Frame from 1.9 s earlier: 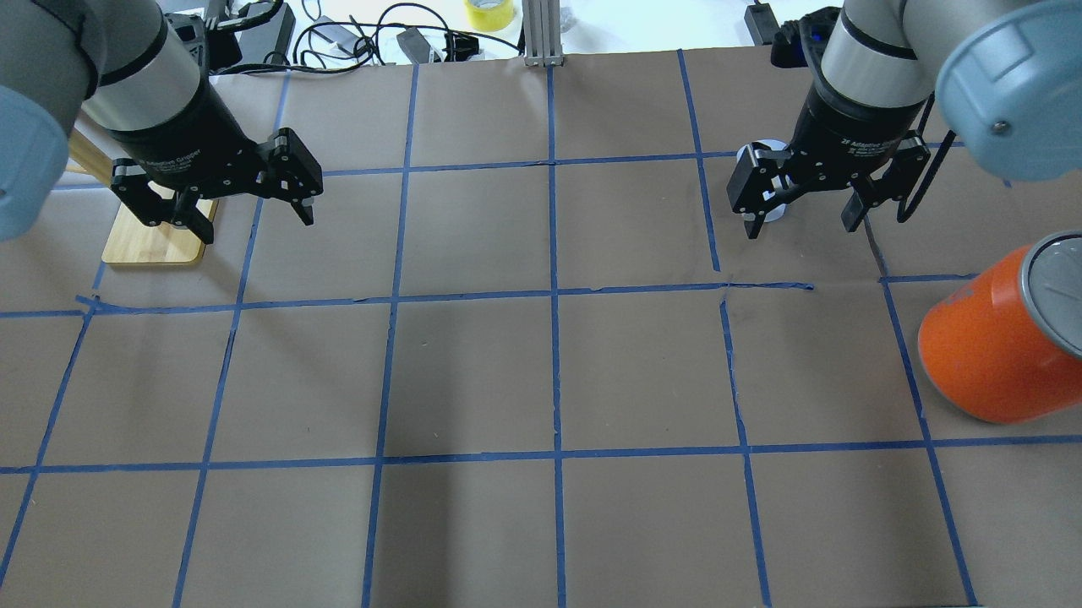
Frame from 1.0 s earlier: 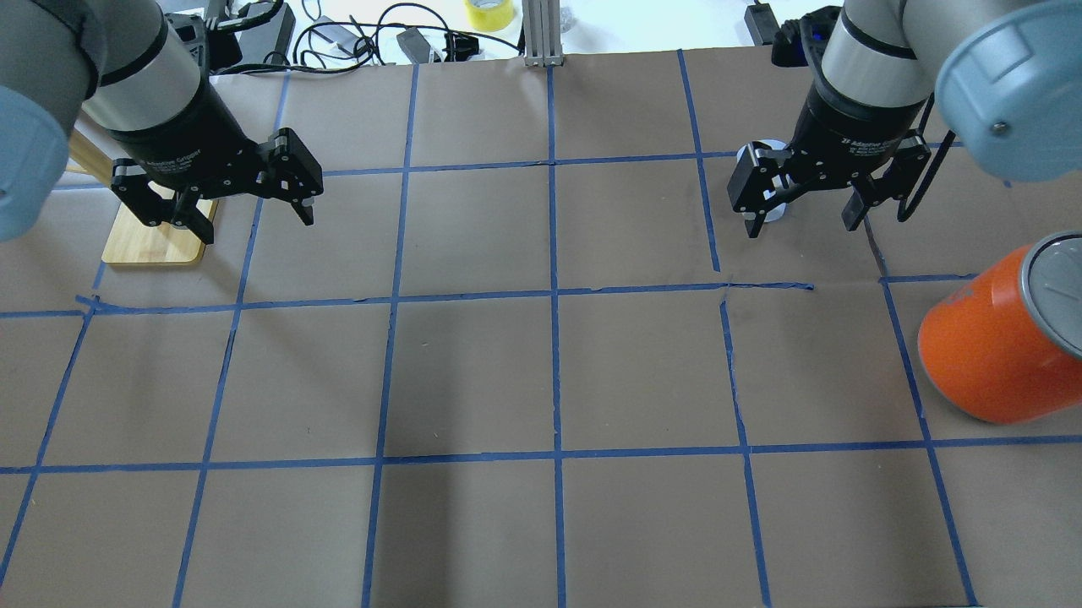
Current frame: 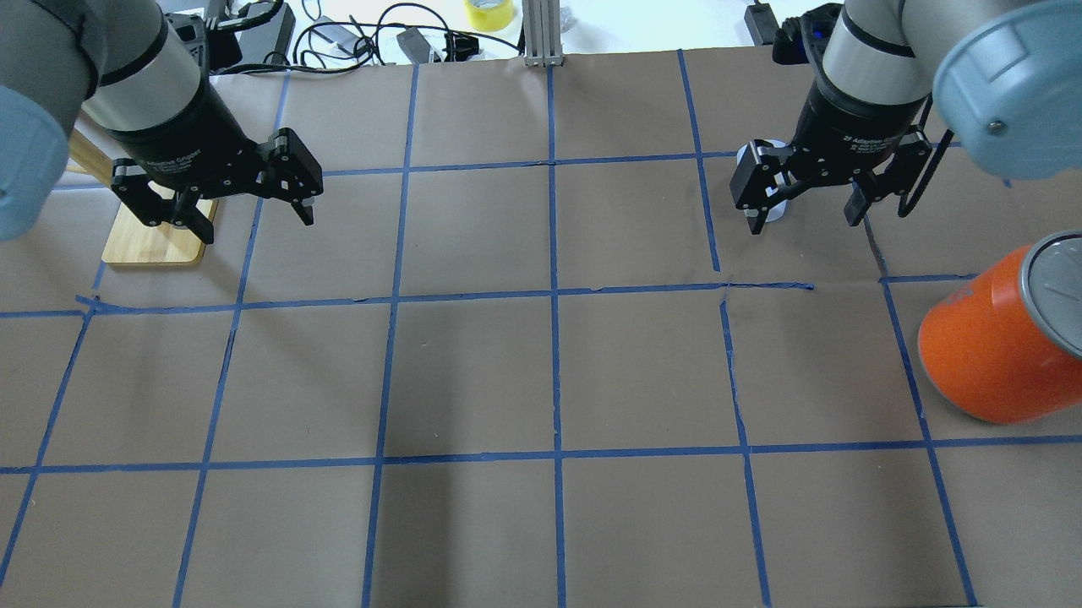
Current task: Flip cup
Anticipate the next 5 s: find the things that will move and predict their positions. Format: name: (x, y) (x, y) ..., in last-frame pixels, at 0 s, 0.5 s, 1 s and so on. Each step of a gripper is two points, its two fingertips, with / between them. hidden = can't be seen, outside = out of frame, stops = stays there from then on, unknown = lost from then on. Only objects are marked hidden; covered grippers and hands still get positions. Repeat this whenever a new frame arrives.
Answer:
pale blue cup: (764, 182) (764, 182) (764, 182) (764, 183) (763, 184) (761, 185) (723, 179) (671, 169) (619, 159) (551, 190) (506, 223)
robot's right gripper: (756, 227)/(845, 220) (759, 211)/(848, 215) (742, 182)/(818, 188) (739, 177)/(805, 183) (738, 179)/(798, 183) (733, 181)/(789, 186) (735, 184)/(782, 187) (706, 163)/(753, 159) (608, 168)/(653, 153) (535, 207)/(565, 170) (501, 248)/(506, 201)

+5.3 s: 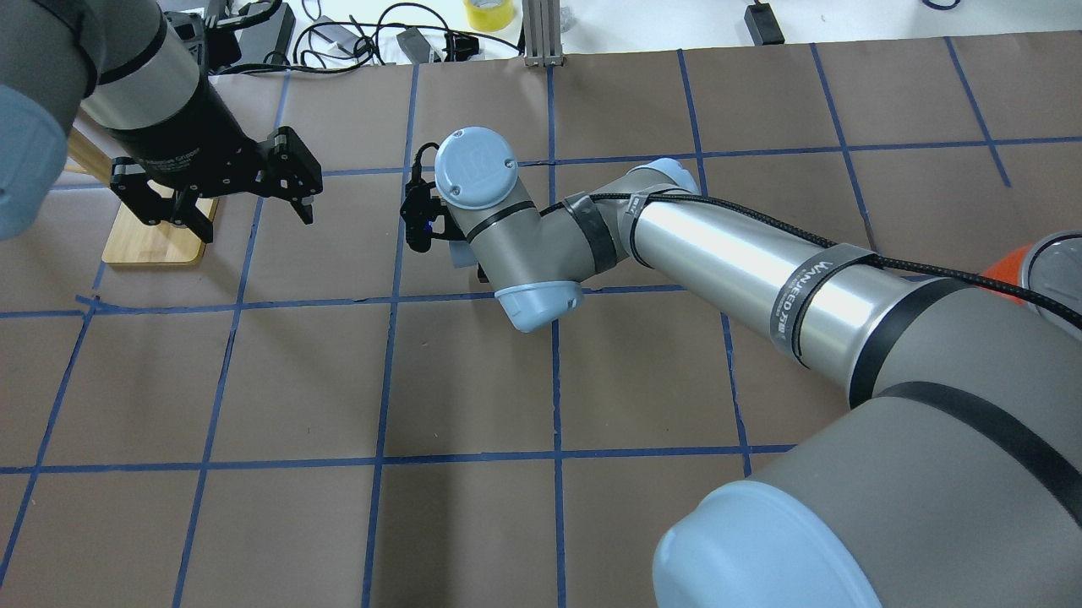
pale blue cup: (480, 241) (480, 264) (479, 269) (478, 268) (477, 263) (477, 263) (477, 263) (477, 263) (477, 263) (480, 261) (478, 236)
robot's left gripper: (215, 235)/(306, 217) (215, 235)/(305, 217) (212, 232)/(303, 214) (201, 227)/(289, 204) (218, 211)/(287, 181) (278, 220)/(323, 187) (345, 236)/(372, 205) (402, 254)/(427, 230) (437, 261)/(460, 238) (460, 250)/(476, 230) (468, 222)/(468, 221)
robot's right gripper: (491, 264)/(490, 216) (490, 284)/(486, 238) (486, 290)/(481, 244) (484, 291)/(480, 245) (477, 287)/(475, 230) (495, 224)/(511, 166) (601, 140)/(655, 103) (684, 170)/(757, 147) (695, 187)/(773, 172) (739, 168)/(818, 158) (759, 158)/(842, 154)

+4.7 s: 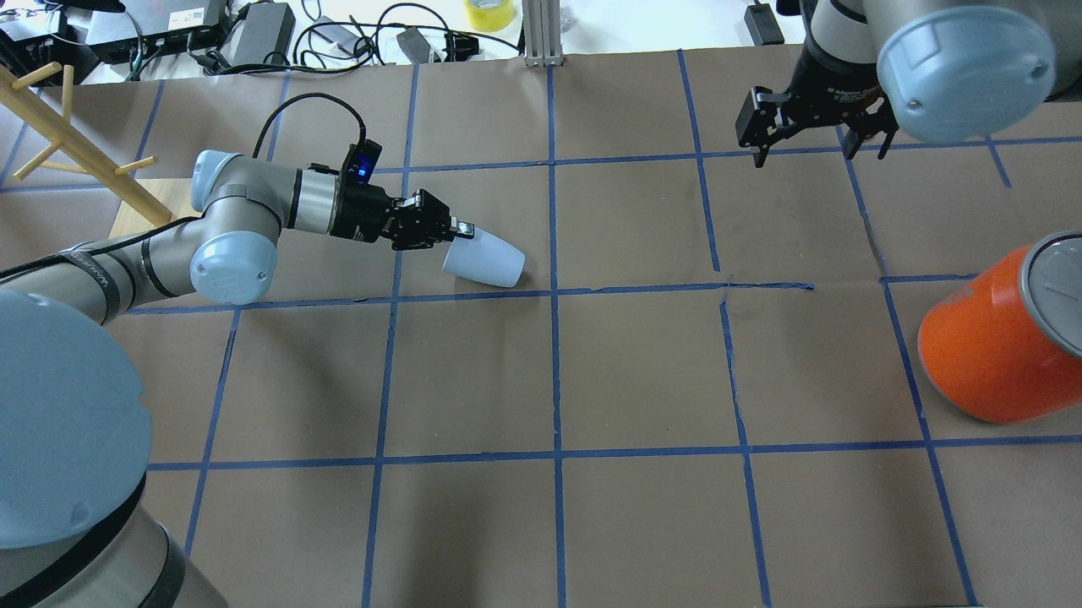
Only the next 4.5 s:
pale blue cup: (484, 258) (473, 217) (384, 168) (303, 179) (300, 188) (303, 193) stops
robot's left gripper: (468, 237)/(474, 231) (460, 198)/(461, 197) (386, 142)/(388, 141) (313, 162)/(316, 162) (315, 171)/(317, 172) (306, 172)/(327, 175) (269, 151)/(329, 161) (221, 126)/(297, 129) (193, 156)/(281, 153) (250, 172)/(340, 166)
robot's right gripper: (760, 160)/(842, 153) (750, 159)/(832, 157) (745, 166)/(828, 165) (747, 168)/(831, 166) (747, 174)/(830, 171) (747, 179)/(829, 176) stops

